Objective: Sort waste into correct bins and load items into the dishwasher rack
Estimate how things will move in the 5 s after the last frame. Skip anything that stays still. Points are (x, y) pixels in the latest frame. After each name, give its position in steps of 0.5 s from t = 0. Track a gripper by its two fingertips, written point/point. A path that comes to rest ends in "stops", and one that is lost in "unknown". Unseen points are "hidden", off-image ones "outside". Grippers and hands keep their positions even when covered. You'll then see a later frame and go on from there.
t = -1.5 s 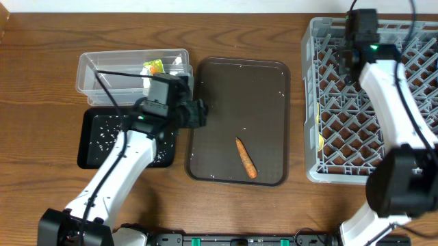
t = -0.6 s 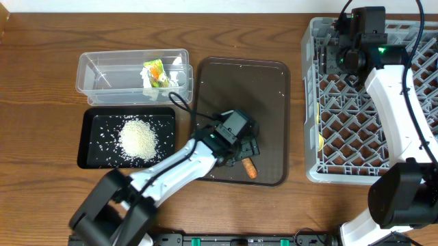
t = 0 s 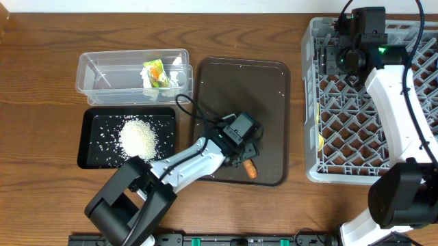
orange carrot: (246, 159) (246, 157) (246, 155) (197, 136) (137, 132) (117, 137) (118, 142) (118, 142) hidden hidden (118, 142)
robot's left gripper: (236, 155)/(252, 149) (244, 159)/(252, 156) (243, 154)/(248, 152) (199, 130)/(204, 128) (122, 129)/(126, 125) (112, 143)/(115, 139) (109, 148)/(121, 137) (115, 112)/(136, 103) (142, 125)/(166, 124) (128, 128)/(154, 126) (117, 142)/(152, 140)
robot's right gripper: (321, 60)/(347, 59) (321, 61)/(347, 60) (321, 61)/(347, 60) (321, 63)/(347, 61) (321, 63)/(347, 61) (321, 63)/(347, 62) (320, 64)/(348, 63) (312, 44)/(344, 41) (313, 53)/(346, 53) (341, 66)/(378, 71) (346, 100)/(387, 104)

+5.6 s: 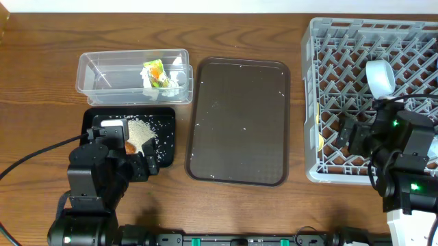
robot's right gripper: (340, 121)/(379, 126) (338, 127)/(377, 132) (335, 134)/(375, 137) (334, 122)/(375, 121) (326, 132)/(366, 130) (321, 140)/(359, 138) stops

